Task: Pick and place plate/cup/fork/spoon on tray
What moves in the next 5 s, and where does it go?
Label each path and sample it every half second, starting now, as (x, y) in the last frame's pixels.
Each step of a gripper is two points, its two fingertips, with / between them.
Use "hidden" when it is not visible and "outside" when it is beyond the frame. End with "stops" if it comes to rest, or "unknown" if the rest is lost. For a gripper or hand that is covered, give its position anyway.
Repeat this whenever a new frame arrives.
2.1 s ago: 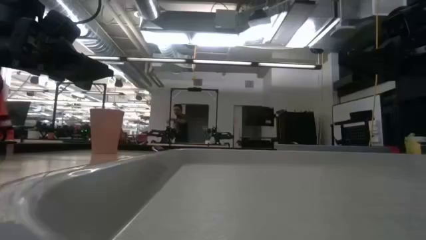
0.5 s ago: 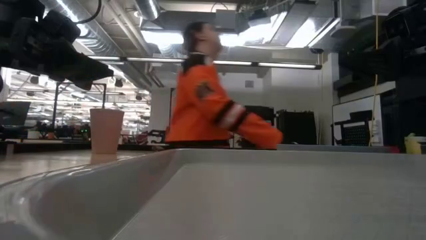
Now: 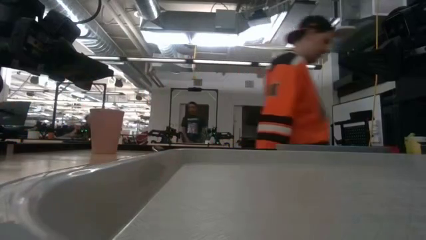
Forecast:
robot's left gripper: (112, 73)/(108, 70) (112, 73)/(108, 70) (117, 26)/(113, 21) (124, 39)/(126, 36) (144, 51)/(148, 50) (152, 78)/(155, 78) (154, 75)/(157, 75) (153, 75)/(157, 75) (124, 86)/(127, 86) (123, 93)/(127, 93) (118, 102)/(122, 103)
robot's right gripper: (342, 62)/(339, 63) (341, 58)/(339, 58) outside (352, 2)/(353, 4) (341, 41)/(343, 43) (335, 33)/(336, 35) outside (280, 89)/(281, 90) (306, 133)/(307, 134) (301, 136)/(302, 137) (277, 84)/(277, 85)

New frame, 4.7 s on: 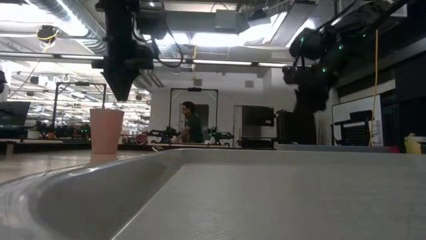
pink ribbed cup: (106, 131) (106, 131) (106, 131) (106, 130) (129, 108) (199, 59) (278, 42) (250, 82) (232, 105) stops
robot's left gripper: (122, 101)/(125, 101) (119, 102)/(122, 103) (119, 110)/(122, 111) (116, 118)/(119, 120) (125, 106)/(125, 106) (204, 37)/(204, 37) (277, 9)/(277, 9) (247, 55)/(247, 55) (236, 78)/(236, 78) (236, 80)/(237, 79) (239, 81)/(240, 81)
robot's right gripper: (287, 121)/(287, 122) (283, 57)/(283, 59) (297, 26)/(297, 29) (300, 29)/(299, 32) outside outside outside outside outside outside outside

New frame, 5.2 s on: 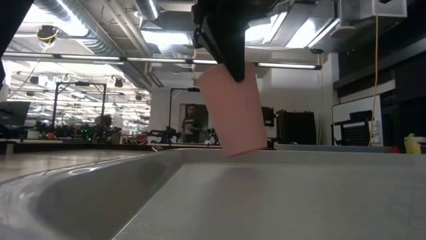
pink ribbed cup: (232, 108) (227, 114) (222, 120) stops
robot's left gripper: (237, 80)/(238, 80) (231, 87)/(232, 86) (225, 95)/(227, 93) (233, 68)/(237, 66) (190, 49)/(189, 49) (149, 59)/(148, 59) (155, 65)/(155, 64) (159, 63)/(159, 62) stops
robot's right gripper: outside outside outside outside outside outside (330, 87)/(329, 89) (316, 129)/(317, 129) (300, 140)/(302, 140) (314, 142)/(315, 142) (337, 145)/(336, 145)

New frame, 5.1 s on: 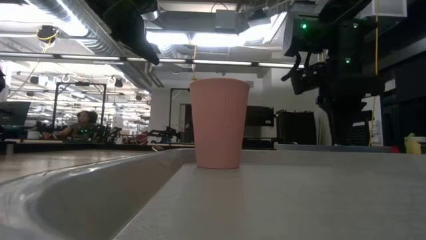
blue plate: (332, 149) (332, 149) (332, 149) (332, 149) (329, 144) (321, 129) (312, 115) (327, 103) (371, 99) (403, 105) (393, 162)
robot's right gripper: (334, 144)/(333, 144) (315, 120)/(315, 120) (297, 120)/(302, 123) (298, 130)/(303, 130) (302, 155)/(306, 153) (302, 157)/(303, 157) (295, 124)/(295, 124) (301, 87)/(301, 87) (358, 70)/(358, 70) (424, 10)/(424, 13) outside/(416, 8)

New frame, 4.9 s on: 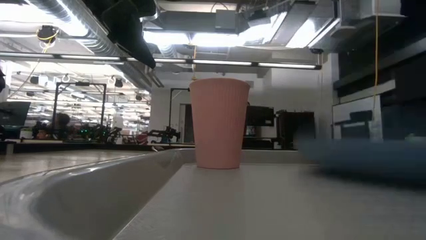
blue plate: (393, 162) (393, 163) (393, 163) (393, 163) (393, 163) (393, 163) (393, 163) (404, 163) (407, 163) (409, 163) (419, 163)
robot's left gripper: (155, 66)/(155, 65) (155, 66)/(155, 65) (154, 67)/(154, 66) (154, 77)/(154, 76) (156, 76)/(156, 76) (167, 53)/(167, 51) (170, 38)/(169, 35) (172, 39)/(172, 36) stops
robot's right gripper: outside/(415, 8) outside outside outside (303, 28)/(303, 28) (290, 87)/(290, 87) (298, 138)/(298, 138) (308, 149)/(308, 149) (324, 134)/(324, 134) (317, 143)/(317, 143) (321, 142)/(321, 142)

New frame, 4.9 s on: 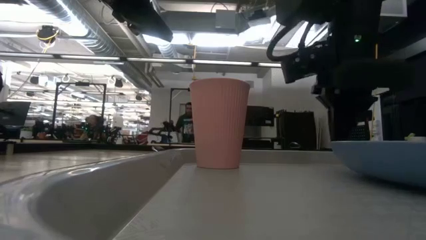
robot's right gripper: (332, 147)/(332, 147) (305, 112)/(305, 112) (334, 104)/(334, 104) (361, 80)/(360, 80) (389, 12)/(388, 13) (360, 57)/(360, 57) (337, 77)/(337, 77) (336, 67)/(336, 68) (348, 64)/(348, 64) (351, 51)/(351, 52) (351, 53)/(351, 53)

